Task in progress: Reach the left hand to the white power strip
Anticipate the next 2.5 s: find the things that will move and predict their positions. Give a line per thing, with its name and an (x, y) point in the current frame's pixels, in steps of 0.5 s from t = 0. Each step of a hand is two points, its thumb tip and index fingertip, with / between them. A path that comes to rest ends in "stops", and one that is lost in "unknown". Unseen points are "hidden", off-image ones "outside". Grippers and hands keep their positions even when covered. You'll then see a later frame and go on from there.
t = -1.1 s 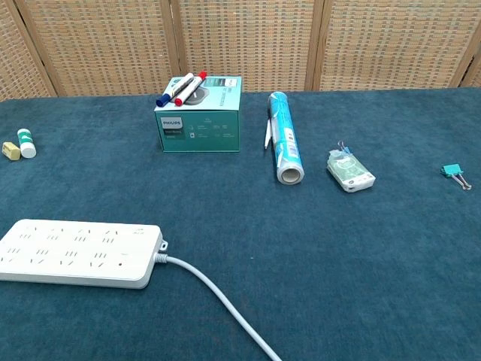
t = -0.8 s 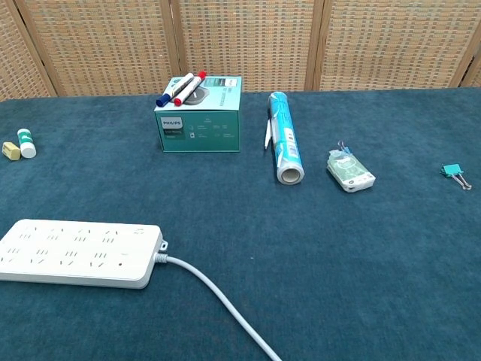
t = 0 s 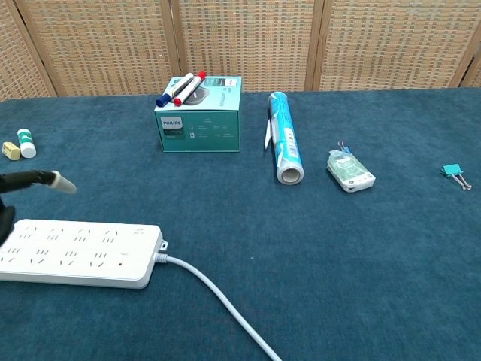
left robot hand: (11, 209)/(74, 190) (87, 241)/(134, 235) (82, 248)/(128, 242) (85, 255)/(130, 247) (52, 206)/(90, 187) (6, 129)/(31, 96)

